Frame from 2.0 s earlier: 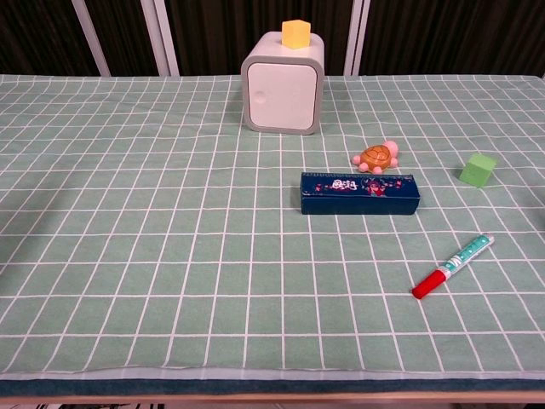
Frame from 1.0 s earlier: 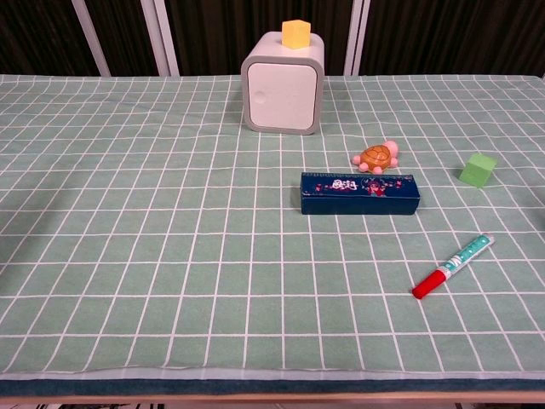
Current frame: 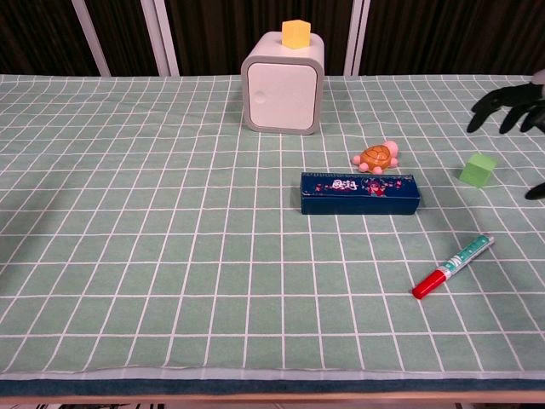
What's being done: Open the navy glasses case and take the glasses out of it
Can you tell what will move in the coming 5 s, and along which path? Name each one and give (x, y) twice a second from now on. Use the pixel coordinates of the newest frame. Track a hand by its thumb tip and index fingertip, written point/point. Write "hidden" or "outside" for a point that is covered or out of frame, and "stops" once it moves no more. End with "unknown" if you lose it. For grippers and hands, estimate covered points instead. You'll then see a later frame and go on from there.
right robot hand: (527, 196)/(469, 130) (397, 196)/(359, 148) (340, 191)/(315, 158) (323, 192)/(304, 161) (312, 199)/(298, 168) (302, 199)/(299, 172) (299, 200)/(298, 174) (299, 201)/(299, 177) (298, 202)/(297, 179) stops

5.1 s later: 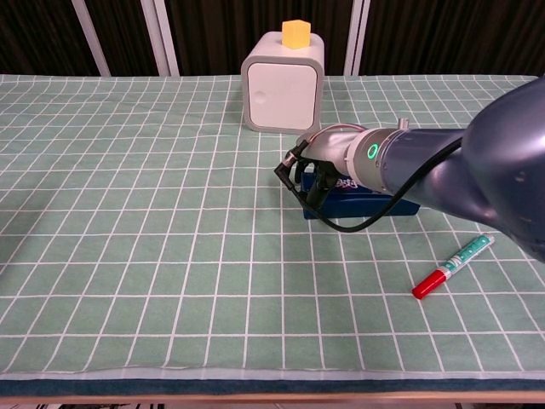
navy glasses case: (361, 195) (366, 194) (370, 193) (373, 194) (375, 194) (376, 194) (380, 195) (386, 195) stops
right robot hand: (301, 199)/(297, 182) (306, 196)/(302, 182) (312, 193)/(308, 181) (315, 194)/(310, 181) (316, 194)/(312, 181) (317, 194)/(313, 180) (321, 194)/(316, 177) (331, 193)/(325, 171) (341, 194)/(330, 172) (344, 195)/(334, 173) (341, 195)/(329, 174)

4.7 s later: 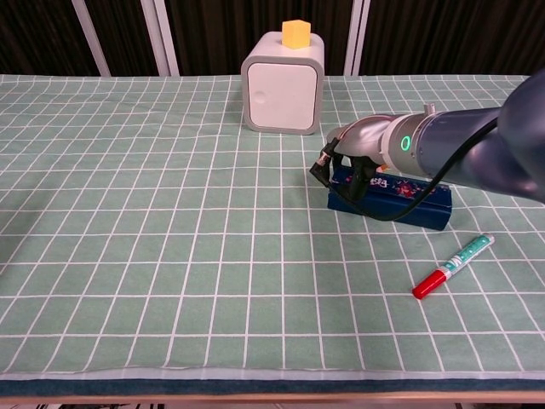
navy glasses case: (390, 198) (383, 200) (380, 207) (394, 207) (391, 213) (390, 215) (390, 216) (390, 216) (390, 216) (390, 216) (385, 209)
red-capped marker: (453, 267) (453, 267) (453, 267) (456, 269) (462, 273) stops
right robot hand: (344, 195)/(334, 173) (339, 195)/(324, 177) (335, 196)/(307, 191) (335, 197)/(308, 194) (336, 199)/(312, 178) (376, 194)/(345, 156) (416, 216)/(382, 162) (430, 239)/(396, 175) (433, 249)/(396, 183) (435, 252)/(400, 187) (438, 237)/(408, 172)

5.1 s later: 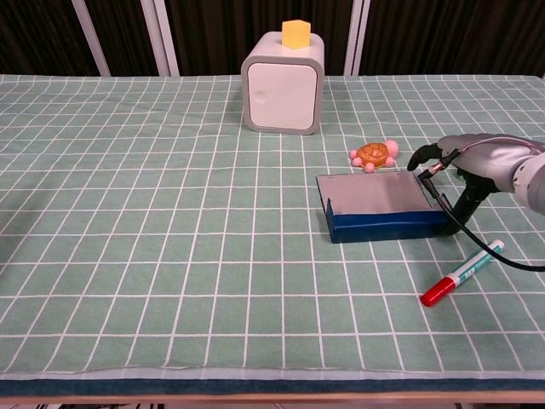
navy glasses case: (383, 207) (376, 195) (365, 192) (345, 193) (326, 195) (317, 200) stops
thin-framed glasses: hidden hidden hidden (370, 193) (352, 191) (340, 191) stops
pink and orange toy turtle: (374, 156) (359, 145) (343, 140) (328, 138) (319, 140) stops
right robot hand: (439, 233)/(410, 169) (435, 198)/(416, 141) (422, 184)/(408, 130) (400, 174)/(389, 123) (373, 170)/(364, 118) (353, 166)/(356, 115) (374, 157)/(362, 99) (422, 195)/(381, 136) (428, 232)/(377, 176) (411, 252)/(360, 197) (401, 265)/(351, 211)

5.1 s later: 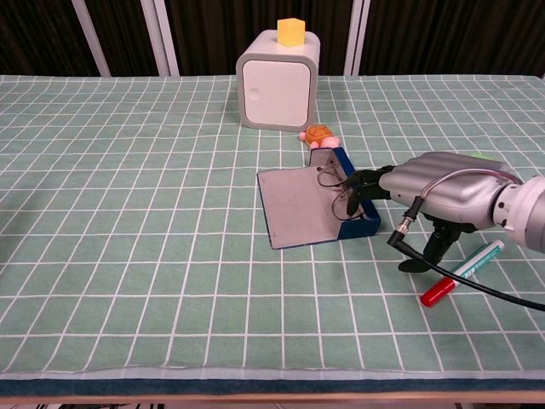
navy glasses case: (317, 200) (318, 201) (335, 207) (349, 211) (367, 208) (373, 204) (378, 202) stops
thin-framed glasses: (340, 191) (341, 191) (352, 192) (359, 190) (367, 186) (367, 183) stops
right robot hand: (399, 268)/(350, 214) (414, 269)/(364, 216) (440, 263)/(391, 212) (453, 253)/(407, 206) (462, 233)/(421, 191) (449, 221)/(414, 183) (447, 209)/(410, 174) (439, 190)/(398, 150) (399, 157)/(371, 131) (378, 157)/(357, 138) (368, 167)/(352, 151)

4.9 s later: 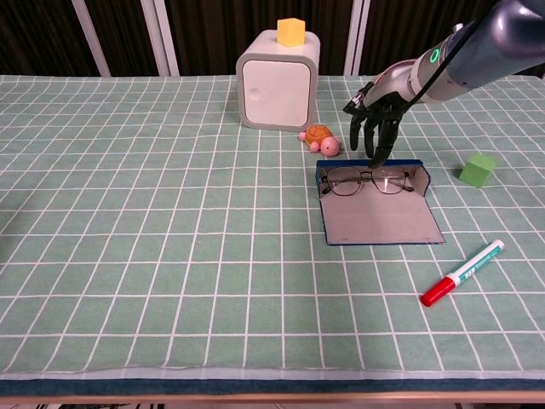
navy glasses case: (378, 202) (378, 202) (378, 202) (378, 202) (378, 202) (378, 202) (377, 201) (374, 194) (372, 184) (373, 174) (373, 169)
thin-framed glasses: (367, 181) (367, 181) (367, 181) (367, 181) (367, 181) (367, 181) (367, 179) (365, 170) (364, 161) (366, 150) (368, 147)
right robot hand: (370, 166)/(353, 149) (360, 170)/(347, 157) (364, 169)/(353, 160) (365, 171)/(354, 162) (364, 171)/(354, 162) (362, 169)/(353, 161) (361, 168)/(353, 159) (360, 159)/(353, 151) (360, 149)/(353, 140) (362, 139)/(355, 129) (363, 134)/(357, 123)

